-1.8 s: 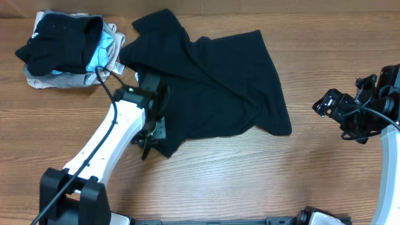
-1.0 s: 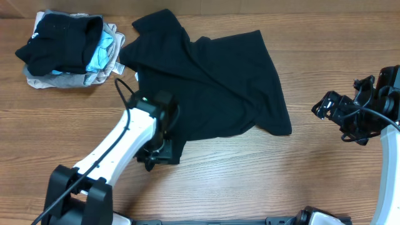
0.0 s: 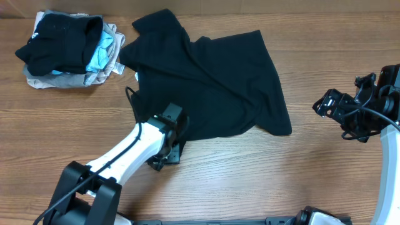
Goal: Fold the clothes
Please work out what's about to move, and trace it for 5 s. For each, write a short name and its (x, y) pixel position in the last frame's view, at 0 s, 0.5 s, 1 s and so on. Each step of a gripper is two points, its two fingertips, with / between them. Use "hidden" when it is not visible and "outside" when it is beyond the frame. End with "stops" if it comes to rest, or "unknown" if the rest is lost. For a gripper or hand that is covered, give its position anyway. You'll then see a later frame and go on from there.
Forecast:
black t-shirt: (204, 84) (203, 84) (203, 83) (202, 83) (202, 83) (204, 88) (209, 98) (214, 106) stops
robot's left gripper: (157, 161)/(163, 161) (158, 154)/(158, 154) (151, 145)/(151, 145) (144, 136)/(144, 136) (141, 134)/(142, 134) (139, 135)/(139, 135) (118, 141)/(118, 141) (113, 153)/(113, 153) (128, 134)/(128, 134) (122, 111)/(122, 111) (118, 112)/(136, 107)
robot's right gripper: (313, 107)/(341, 125) (314, 107)/(339, 123) (295, 113)/(315, 125) (277, 124)/(293, 133) (276, 130)/(289, 139) (291, 139)/(291, 139) (323, 139)/(323, 139) (332, 142)/(333, 142) (332, 127)/(332, 127) (301, 111)/(302, 111) (297, 108)/(302, 112)

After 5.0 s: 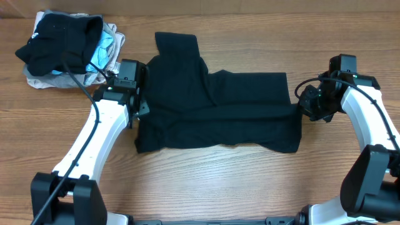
robot's left gripper: (118, 112)/(136, 107) (111, 84)/(143, 80) (135, 31)/(167, 33) (146, 34)/(172, 35) (145, 39)/(168, 39) (149, 39)/(166, 38) (151, 32)/(165, 31) (156, 32)/(168, 31) (157, 36)/(170, 34) (161, 42)/(161, 42) (153, 15)/(153, 15)
robot's right gripper: (297, 108)/(302, 112) (303, 80)/(324, 91) (302, 57)/(330, 66) (289, 62)/(316, 68) (289, 59)/(316, 64) (289, 59)/(315, 64) (289, 59)/(315, 64) (289, 59)/(315, 64) (289, 58)/(315, 64) (289, 56)/(315, 61) (286, 55)/(311, 60)

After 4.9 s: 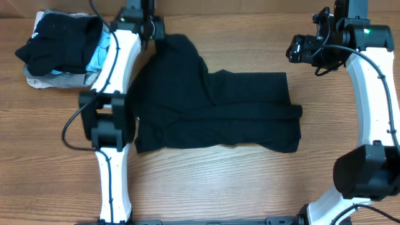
black t-shirt: (209, 105) (209, 106) (210, 106) (210, 106) (211, 96) (213, 96) (216, 105) (221, 110) stops
robot's left gripper: (155, 24)/(155, 24) (163, 17)/(163, 17) (163, 36)/(164, 36) (163, 42)/(163, 42) (141, 34)/(141, 34) (134, 38)/(134, 38) (141, 70)/(141, 70) (143, 94)/(144, 94) (141, 106)/(151, 106) (129, 101)/(156, 100) (110, 67)/(144, 64)
robot's right gripper: (287, 55)/(312, 60) (278, 67)/(299, 72) (274, 75)/(289, 79) (279, 72)/(281, 72) (289, 47)/(289, 47) (315, 55)/(315, 55) (313, 69)/(313, 69) (324, 85)/(324, 85) (315, 106)/(316, 107) (304, 100)/(320, 110) (286, 104)/(301, 113)

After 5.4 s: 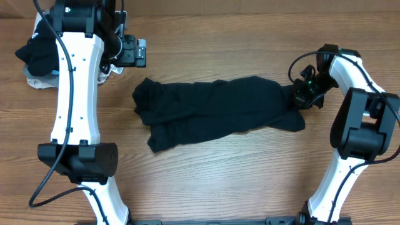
black t-shirt: (219, 110) (252, 107) (241, 107) (229, 108) (226, 108) (226, 108) (226, 108) (226, 108) (223, 109) (210, 113) (208, 114)
robot's left gripper: (107, 65)/(142, 63) (103, 64)/(138, 62) (103, 63)/(139, 61) (103, 61)/(139, 60) (106, 60)/(141, 58) (144, 90)/(172, 90) (171, 112)/(193, 107) (181, 112)/(204, 109) (188, 113)/(188, 113) (170, 118)/(171, 118) (169, 118)/(170, 118)
robot's right gripper: (291, 108)/(291, 108) (326, 106)/(326, 107) (289, 92)/(290, 92) (245, 99)/(252, 100) (232, 93)/(242, 93) (247, 88)/(266, 89) (247, 88)/(267, 89) (245, 87)/(267, 88) (246, 88)/(268, 89) (243, 98)/(243, 98) (231, 112)/(243, 112)

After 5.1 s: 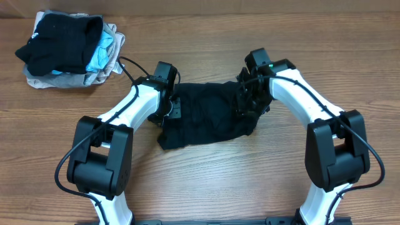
black t-shirt: (208, 114) (204, 117) (210, 111) (220, 110) (188, 116) (179, 116) (185, 115) (194, 116) (194, 116) (198, 122) (199, 125)
robot's left gripper: (169, 118)/(170, 118) (164, 123)/(165, 123) (184, 101)/(185, 102) (207, 101)/(208, 101) (158, 109)/(159, 109) (149, 106)/(150, 106) (164, 104)/(165, 104) (188, 115)/(189, 115) (183, 111)/(202, 122) (208, 120)/(228, 131) (225, 89)/(251, 103)
robot's right gripper: (233, 114)/(244, 114) (235, 118)/(245, 119) (234, 118)/(244, 119) (233, 118)/(243, 119) (227, 107)/(238, 109) (217, 107)/(217, 107) (208, 123)/(208, 123) (208, 110)/(208, 110) (265, 46)/(265, 47) (290, 43)/(290, 44) (298, 54)/(298, 57)

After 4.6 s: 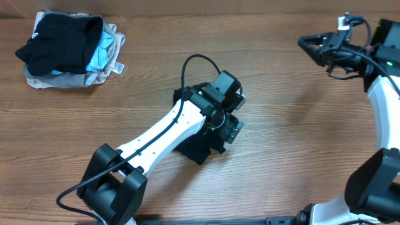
black t-shirt: (199, 124) (199, 125) (199, 125) (200, 124) (207, 117) (207, 117) (210, 118) (220, 114) (233, 107) (238, 106) (242, 105)
robot's left gripper: (213, 121)/(233, 133) (216, 71)/(244, 85) (161, 53)/(194, 60) (135, 49)/(171, 54) (132, 49)/(167, 53) (126, 50)/(163, 53) (116, 51)/(152, 52) (116, 51)/(152, 52) (116, 51)/(152, 53) (125, 46)/(161, 51) (140, 52)/(171, 58)
robot's right gripper: (298, 41)/(298, 43) (288, 65)/(290, 70) (233, 93)/(247, 96) (230, 98)/(230, 99) (236, 91)/(254, 96) (214, 134)/(231, 134) (215, 144)/(220, 144) (244, 130)/(245, 130) (278, 89)/(282, 90) (260, 84)/(288, 89) (211, 99)/(236, 100)

